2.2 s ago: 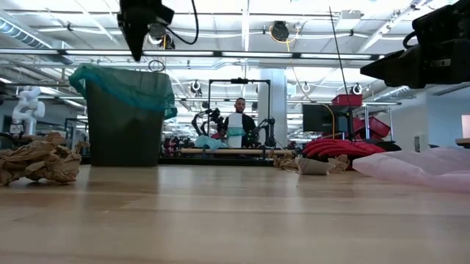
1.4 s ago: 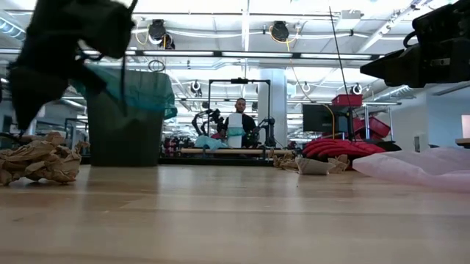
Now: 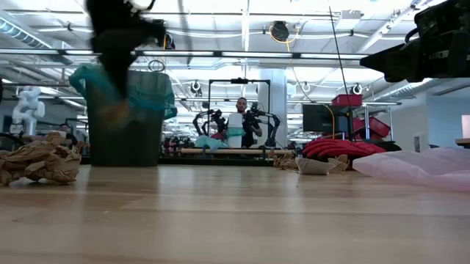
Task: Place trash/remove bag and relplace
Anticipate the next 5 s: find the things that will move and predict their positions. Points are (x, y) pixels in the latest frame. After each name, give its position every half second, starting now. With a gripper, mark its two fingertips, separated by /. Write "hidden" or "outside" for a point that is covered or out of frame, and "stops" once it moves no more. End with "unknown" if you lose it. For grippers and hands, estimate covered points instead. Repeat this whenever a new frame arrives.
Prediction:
dark trash bin with green liner: (124, 116) (124, 116) (124, 116) (122, 114) (134, 109) (155, 108) (160, 108) stops
small crumpled brown paper: (115, 112) (160, 58) hidden hidden hidden hidden hidden hidden hidden hidden hidden
small crumpled brown paper: (289, 162) (289, 162) (289, 162) (289, 162) (289, 162) (289, 162) (289, 162) (289, 162) (284, 152) (236, 45) hidden
robot's left gripper: (129, 84)/(129, 84) (166, 41)/(166, 41) (143, 72)/(143, 72) (159, 93)/(159, 93) (179, 86)/(179, 86) (203, 73)/(203, 73) (197, 63)/(199, 61) (195, 38)/(198, 35) (187, 17)/(187, 17) outside outside
robot's right gripper: (361, 62)/(361, 62) (361, 62)/(361, 62) (368, 19)/(368, 19) (363, 5)/(363, 5) (338, 3)/(338, 3) (314, 56)/(314, 56) (293, 118)/(295, 119) (291, 167)/(293, 163) (285, 151)/(286, 151) (234, 49)/(234, 49) (198, 57)/(199, 57)

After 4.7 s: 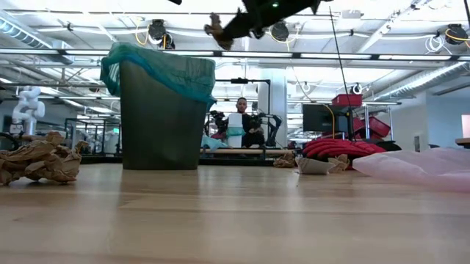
dark trash bin with green liner: (160, 108) (160, 108) (160, 108) (160, 108) (160, 108) (160, 108) (164, 107) (169, 105) stops
small crumpled brown paper: (285, 161) (285, 161) (285, 161) (284, 161) (282, 160) (280, 160) (270, 122) (258, 74) (250, 45) hidden hidden
robot's left gripper: outside outside outside outside (180, 4)/(180, 4) (169, 44)/(169, 44) (184, 84)/(184, 84) (210, 87)/(210, 87) (203, 37)/(203, 37) (191, 23)/(191, 23) (182, 35)/(182, 35)
robot's right gripper: (217, 37)/(217, 37) (195, 60)/(201, 61) (241, 77)/(242, 76) (276, 133)/(277, 132) (281, 156)/(284, 153) (285, 164)/(285, 163) (266, 121)/(266, 121) (268, 71)/(268, 71) (240, 28)/(240, 28) (205, 34)/(207, 39) (285, 63)/(283, 68)

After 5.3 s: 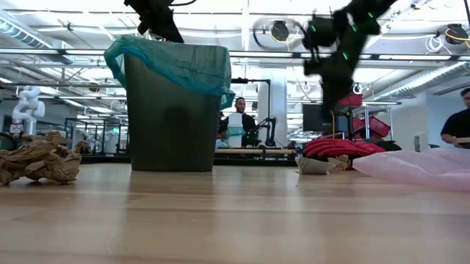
small crumpled brown paper: (342, 162) (342, 162) (342, 162) (327, 147) (302, 123) hidden hidden hidden hidden hidden hidden
white paper scrap: (314, 166) (314, 166) (314, 166) (314, 166) (314, 166) (314, 166) (314, 166) (314, 166) (315, 166) (310, 145) (278, 66)
robot's left gripper: (182, 36)/(182, 36) (180, 37)/(180, 37) (178, 39)/(178, 39) (178, 39)/(178, 39) (178, 39)/(178, 39) (179, 38)/(179, 38) (178, 39)/(178, 39) (178, 39)/(178, 39) stops
robot's right gripper: (325, 121)/(326, 122) (337, 149)/(342, 148) (343, 167)/(348, 164) (340, 163)/(341, 163) (278, 71)/(278, 72) (228, 24)/(228, 24) (203, 30)/(206, 38) (254, 52)/(248, 64) (312, 159)/(305, 159) (315, 156)/(315, 156) outside

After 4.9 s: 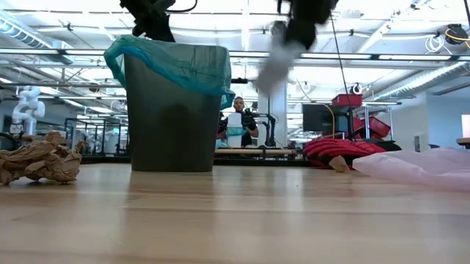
tan paper wad: (339, 164) (339, 164) (339, 164) (339, 164) (339, 164) (340, 164) (341, 165) (342, 165) (334, 159) (265, 32) (229, 15)
robot's right gripper: (281, 39)/(281, 39) outside (202, 23)/(204, 29) (278, 88)/(279, 90) (337, 150)/(338, 149) (338, 166)/(339, 165) (334, 146)/(334, 145) (342, 166)/(346, 162) (330, 158)/(330, 158) (261, 22)/(261, 22) (210, 25)/(211, 27)

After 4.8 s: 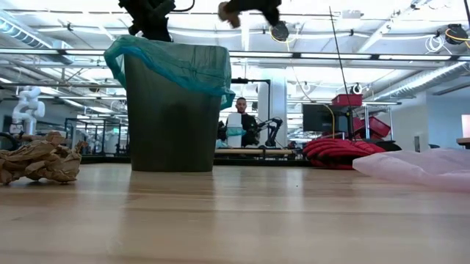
dark trash bin with green liner: (172, 104) (172, 104) (172, 104) (172, 104) (172, 104) (172, 104) (172, 104) (172, 104) (172, 104) (176, 104) (187, 104)
large crumpled brown paper: (38, 161) (38, 161) (38, 161) (38, 161) (39, 164) (39, 167) (54, 128) (72, 74) hidden hidden hidden
robot's left gripper: (172, 43)/(172, 43) (167, 47)/(167, 47) (159, 33)/(159, 33) (119, 20)/(119, 20) (65, 104)/(65, 104) (56, 137)/(50, 136) (39, 183)/(28, 190) (119, 18)/(119, 18) (174, 15)/(174, 15) (185, 66)/(186, 66) (222, 82)/(224, 82)
robot's right gripper: (225, 10)/(225, 10) (200, 22)/(206, 29) (266, 63)/(266, 63) (289, 86)/(289, 86) (287, 77)/(287, 77) (288, 73)/(288, 73) (288, 73)/(288, 73) (288, 73)/(288, 73) (287, 71)/(287, 71) (287, 74)/(287, 74) (291, 82)/(291, 82)

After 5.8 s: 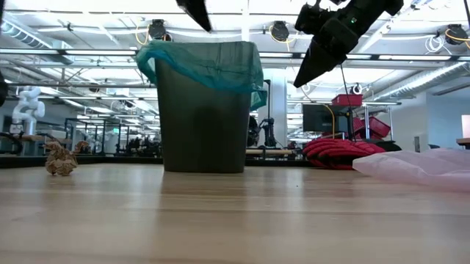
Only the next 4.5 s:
small crumpled brown paper: (62, 159) (62, 159) (62, 159) (68, 159) (79, 159) (84, 159) (84, 159) (66, 161) (123, 90) (180, 18)
robot's left gripper: (208, 20)/(208, 20) (129, 42)/(129, 42) (79, 79)/(79, 79) (41, 124)/(37, 126) (53, 151)/(53, 153) (73, 118)/(73, 118) (91, 124)/(82, 128) (72, 161)/(61, 168) (112, 85)/(111, 85) outside

